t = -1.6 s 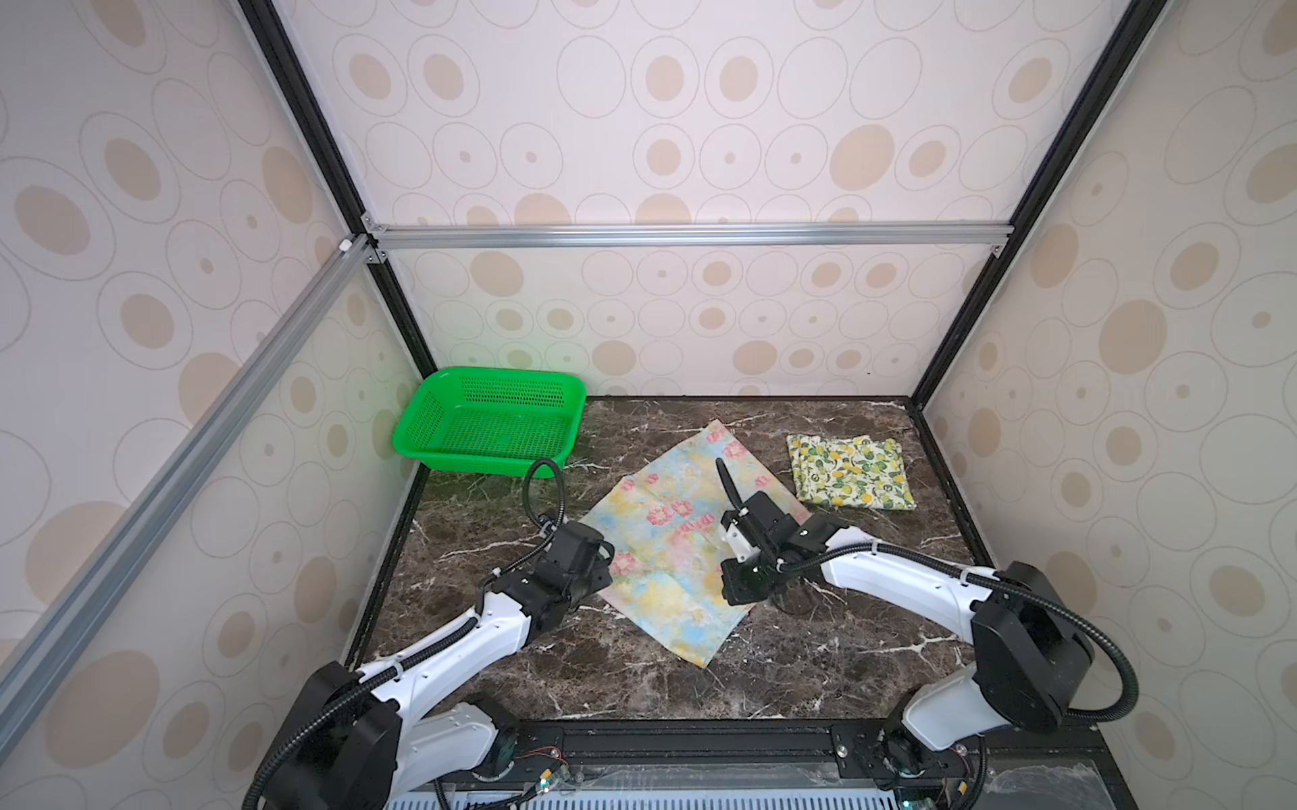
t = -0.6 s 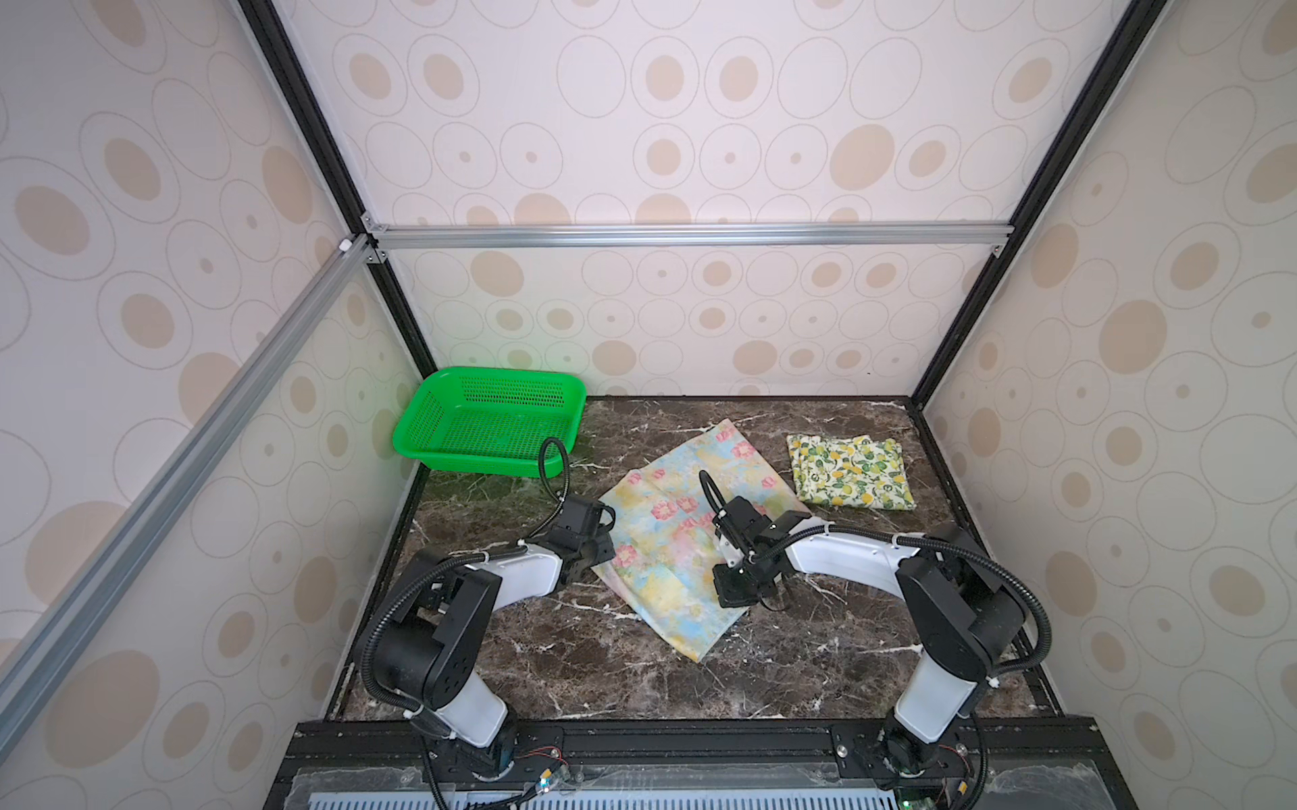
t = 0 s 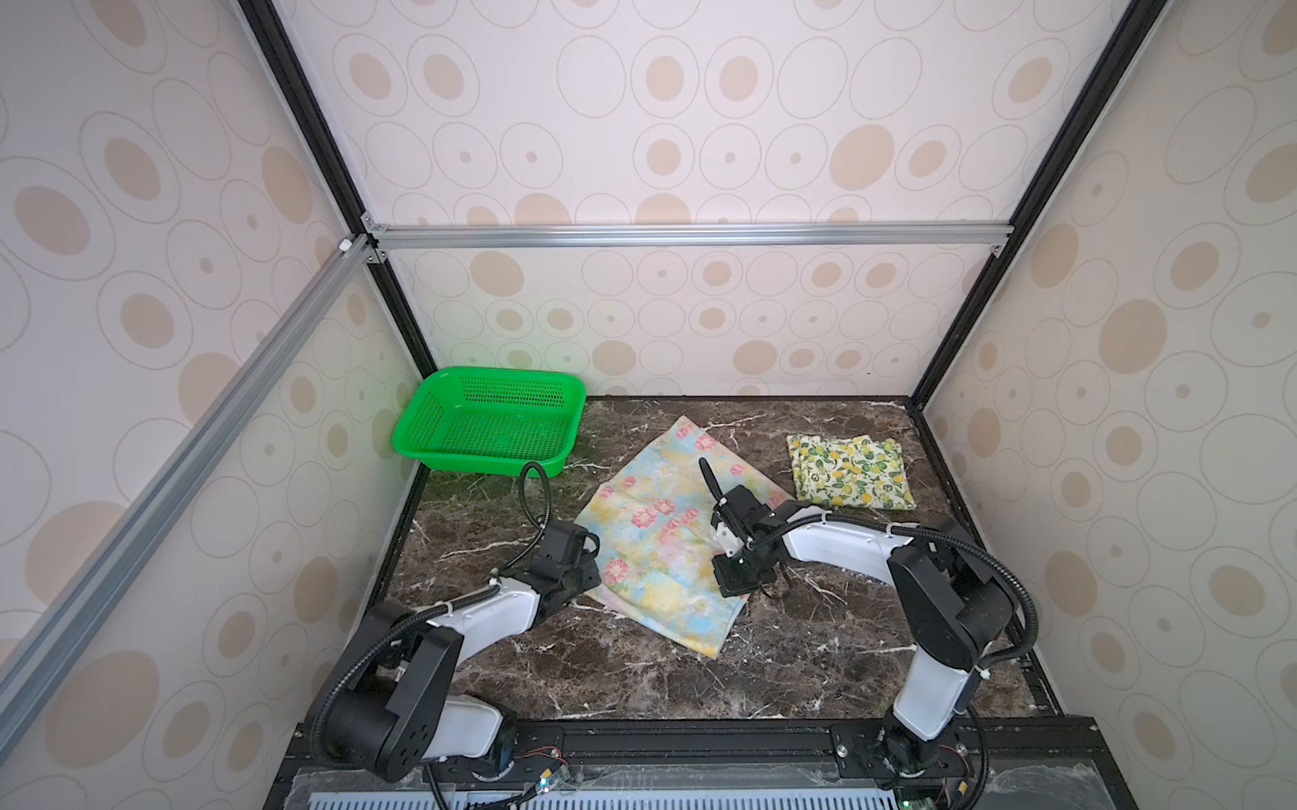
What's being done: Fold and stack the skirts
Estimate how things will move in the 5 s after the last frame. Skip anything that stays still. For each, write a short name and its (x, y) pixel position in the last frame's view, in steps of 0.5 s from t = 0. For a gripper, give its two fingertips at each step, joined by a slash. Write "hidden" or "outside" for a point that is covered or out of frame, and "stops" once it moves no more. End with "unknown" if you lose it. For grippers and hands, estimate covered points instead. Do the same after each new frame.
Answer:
robot's left gripper: (574, 574)/(590, 566) (528, 582)/(565, 566) (522, 585)/(551, 570) (532, 582)/(551, 568) (534, 575)/(544, 567) (535, 572)/(535, 571) (531, 574)/(532, 574) stops
robot's right gripper: (721, 587)/(721, 587) (720, 585)/(731, 582) (717, 604)/(728, 601) (713, 602)/(722, 600) (711, 600)/(720, 598) (704, 624)/(721, 614) (692, 663)/(707, 641) (688, 663)/(700, 643) (687, 660)/(693, 650) (686, 670)/(691, 662) (691, 654)/(701, 636)

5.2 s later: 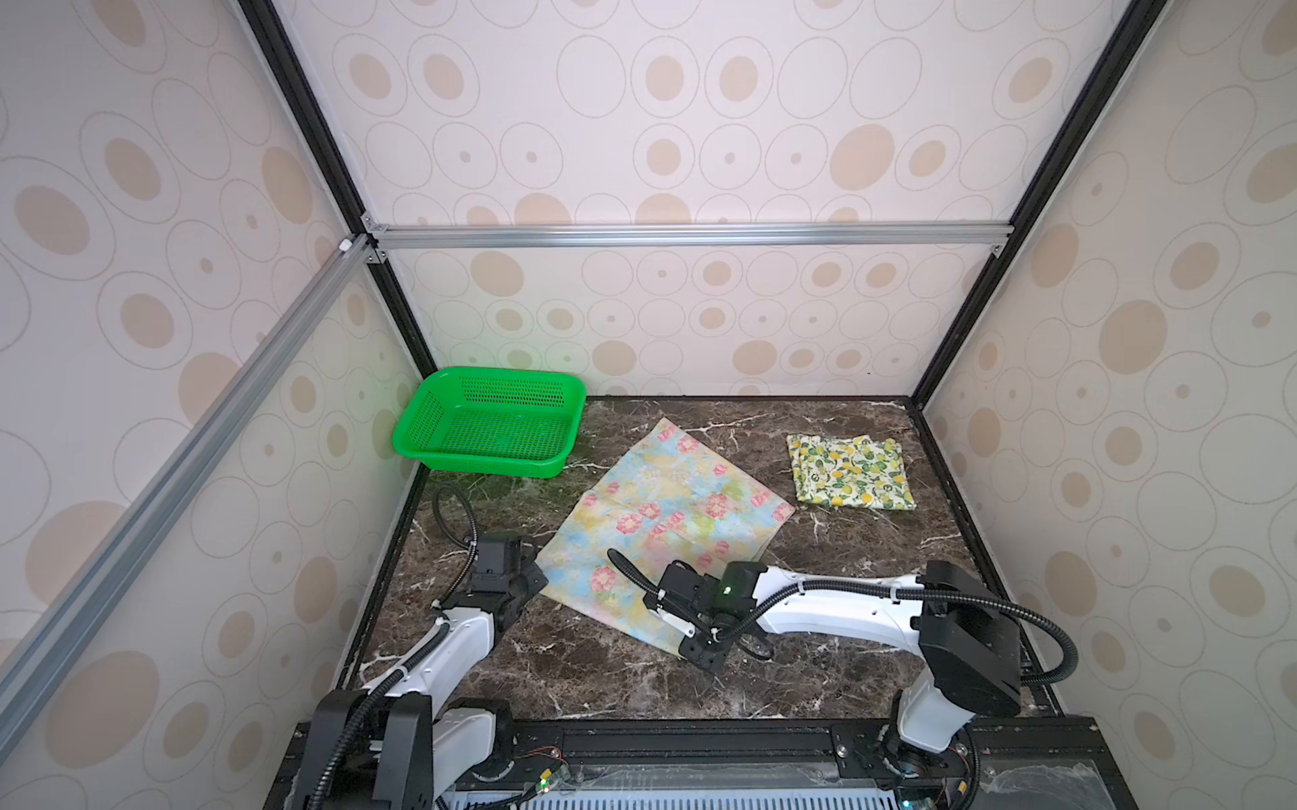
pastel floral skirt: (665, 537) (665, 537) (663, 538) (652, 548) (616, 577) (602, 589) (611, 587) (619, 581) (624, 573) stops
robot's left gripper: (524, 577)/(525, 577) (524, 577)/(525, 577) (520, 575)/(521, 575) (496, 539)/(497, 539) (463, 542)/(463, 541) (484, 514)/(485, 514) (534, 492)/(535, 492) (564, 469)/(564, 469) (583, 459)/(583, 459) (590, 467)/(591, 467) (598, 455)/(598, 454)
robot's right gripper: (690, 655)/(700, 636) (690, 667)/(698, 647) (689, 658)/(690, 658) (668, 658)/(668, 658) (646, 686)/(646, 685) (644, 671)/(645, 671) (668, 624)/(668, 624) (687, 623)/(687, 623) (700, 608)/(700, 608) (705, 610)/(705, 610) (708, 601)/(708, 601)

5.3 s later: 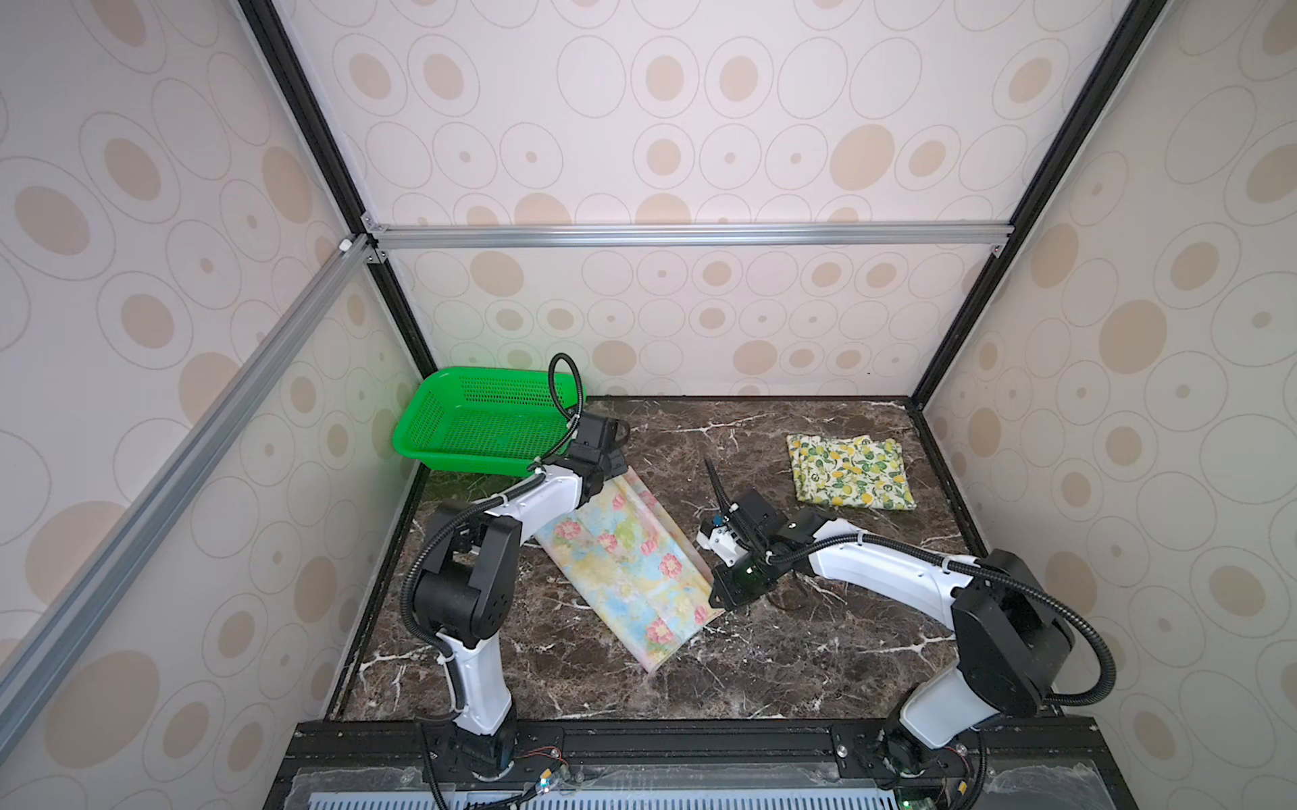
robot's left gripper: (602, 457)/(603, 457) (609, 459)/(609, 458) (611, 465)/(611, 465) (614, 463)/(614, 462) (617, 459)/(618, 459) (620, 460)/(621, 460) (624, 465)/(624, 465) (619, 459)/(637, 452) (623, 458)/(623, 457) (643, 468)/(644, 468) (645, 469)/(645, 469)
robot's right gripper: (710, 600)/(710, 600) (713, 599)/(713, 599) (715, 598)/(715, 598) (717, 596)/(717, 596) (717, 597)/(717, 597) (716, 601)/(716, 601) (718, 601)/(719, 601) (718, 606)/(731, 603) (719, 588)/(723, 587) (710, 594)/(710, 594) (729, 580)/(729, 580)

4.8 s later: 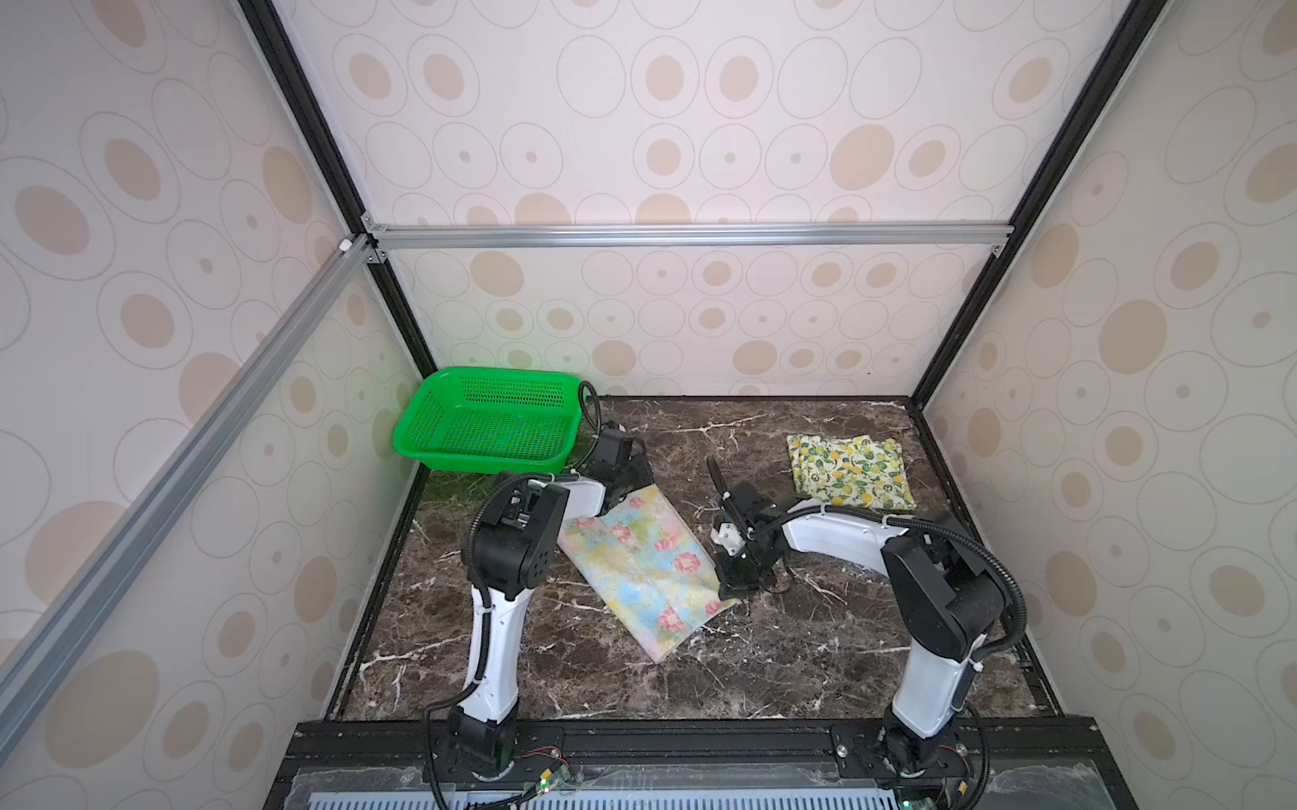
pastel floral skirt: (646, 565) (653, 550) stops
robot's left gripper: (645, 468)/(646, 468) (633, 468)/(634, 467) (587, 481)/(588, 480) (587, 517)/(588, 517) (582, 541)/(582, 541) (575, 534)/(575, 534) (581, 544)/(581, 543) (578, 557)/(579, 557) (574, 561)/(574, 560) stops
robot's right gripper: (719, 594)/(719, 594) (741, 554)/(741, 554) (715, 575)/(715, 575) (718, 579)/(718, 579) (729, 549)/(729, 549) (728, 534)/(728, 534) (726, 587)/(726, 587) (736, 585)/(736, 585) (724, 559)/(724, 559) (729, 578)/(729, 578) (735, 575)/(743, 575)

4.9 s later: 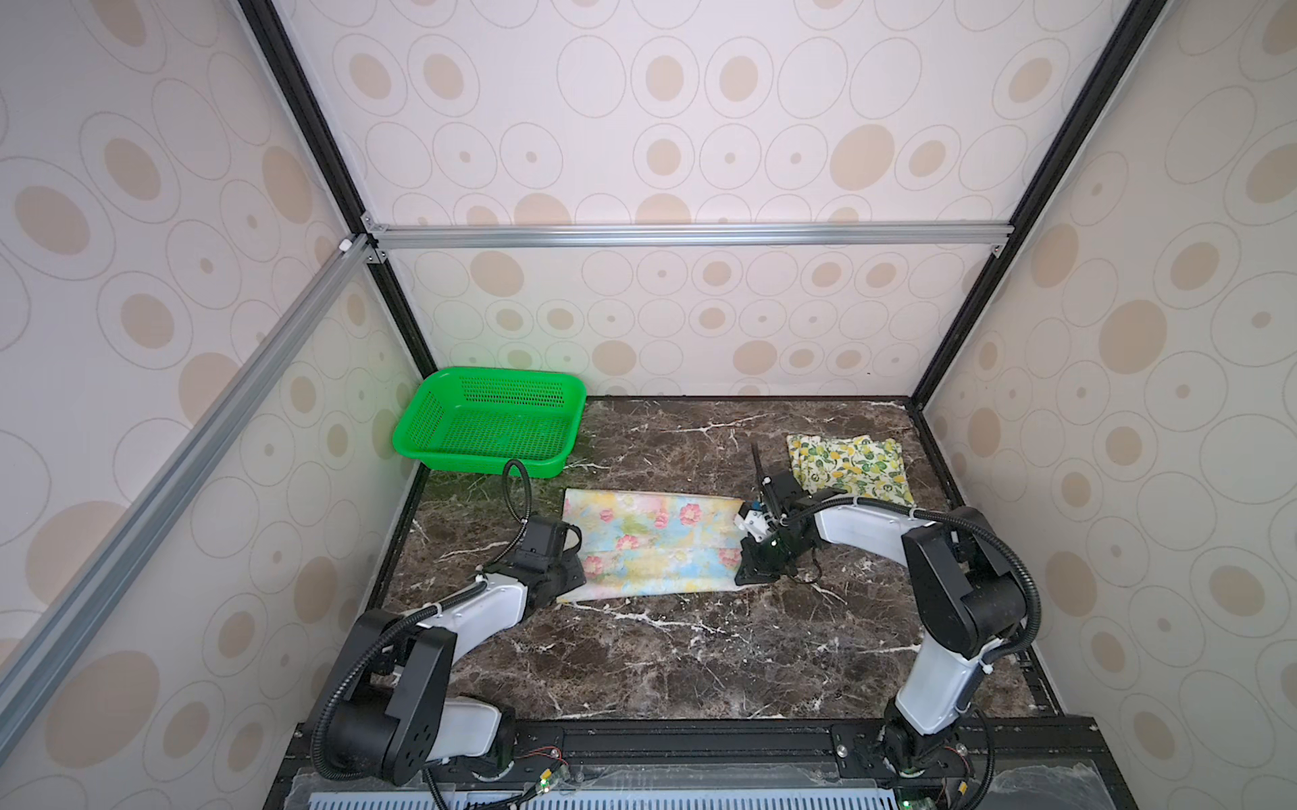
pastel floral skirt: (657, 543) (661, 547) (661, 547) (661, 547) (661, 547) (661, 547) (666, 547) (690, 545) (718, 548) (736, 549) (740, 557)
robot's left gripper: (567, 572)/(568, 572) (637, 521)/(638, 521) (691, 538)/(692, 538) (691, 537)/(692, 537) (691, 537)/(692, 537) (691, 537)/(692, 537) (688, 537)/(688, 537) (646, 521)/(646, 521) (643, 552)/(644, 552) (680, 568)/(681, 568) (707, 576)/(707, 576)
robot's right gripper: (736, 579)/(736, 579) (751, 538)/(768, 543) (747, 534)/(762, 541) (740, 531)/(754, 538) (733, 531)/(745, 538) (725, 532)/(737, 538) (731, 538)/(732, 538) (759, 527)/(760, 528) (790, 524)/(791, 524) (795, 522)/(796, 522) (762, 523)/(763, 523)

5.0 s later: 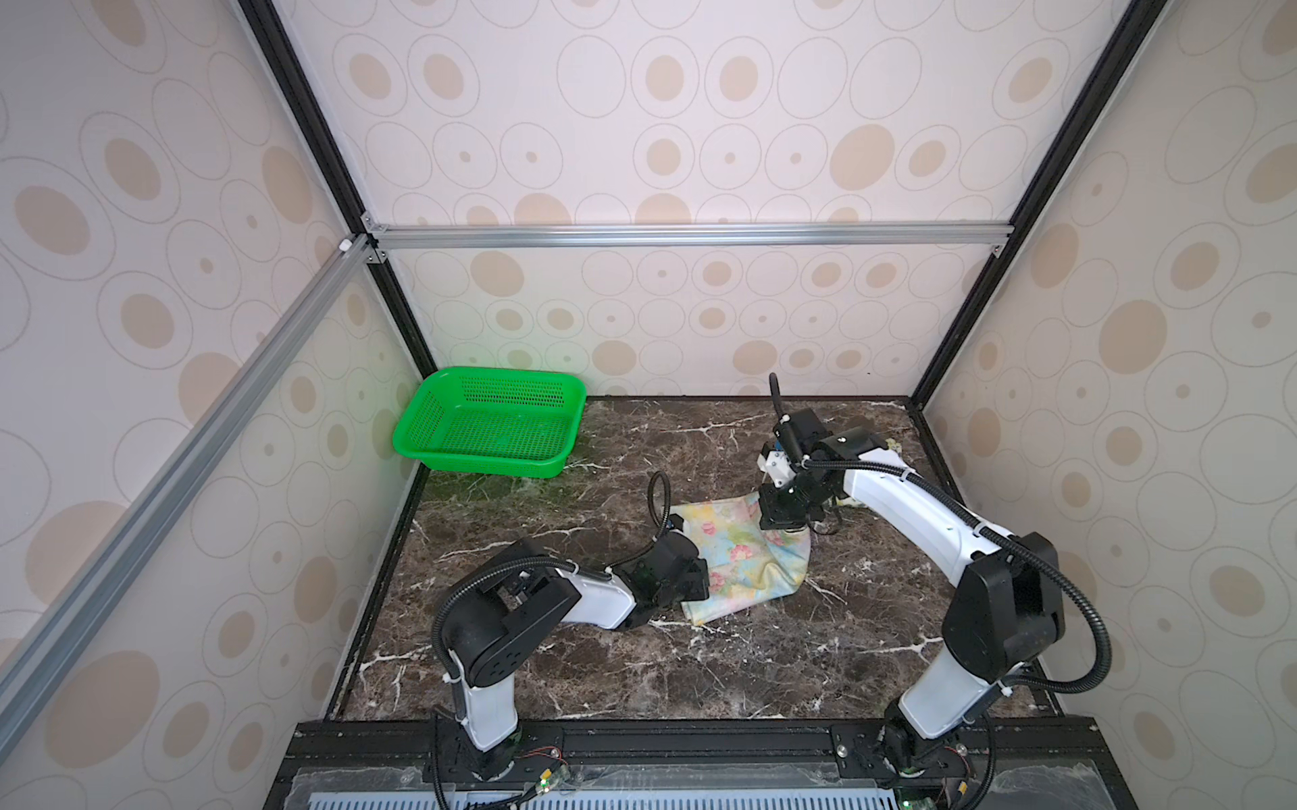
robot's left gripper: (707, 576)/(707, 576) (713, 579)/(714, 579) (709, 573)/(709, 573) (734, 556)/(734, 556) (758, 562)/(759, 562) (768, 570)/(768, 570) (701, 557)/(702, 557) (692, 576)/(693, 576) (709, 575)/(710, 575) (703, 576)/(704, 576) (680, 577)/(681, 577)
robot's right gripper: (762, 523)/(763, 523) (743, 535)/(744, 535) (745, 526)/(747, 526) (758, 506)/(759, 506) (763, 504)/(764, 503) (766, 504)/(767, 504) (773, 502)/(774, 502) (768, 500)/(769, 500) (731, 518)/(732, 517) (714, 539)/(716, 539) (709, 542)/(710, 542)

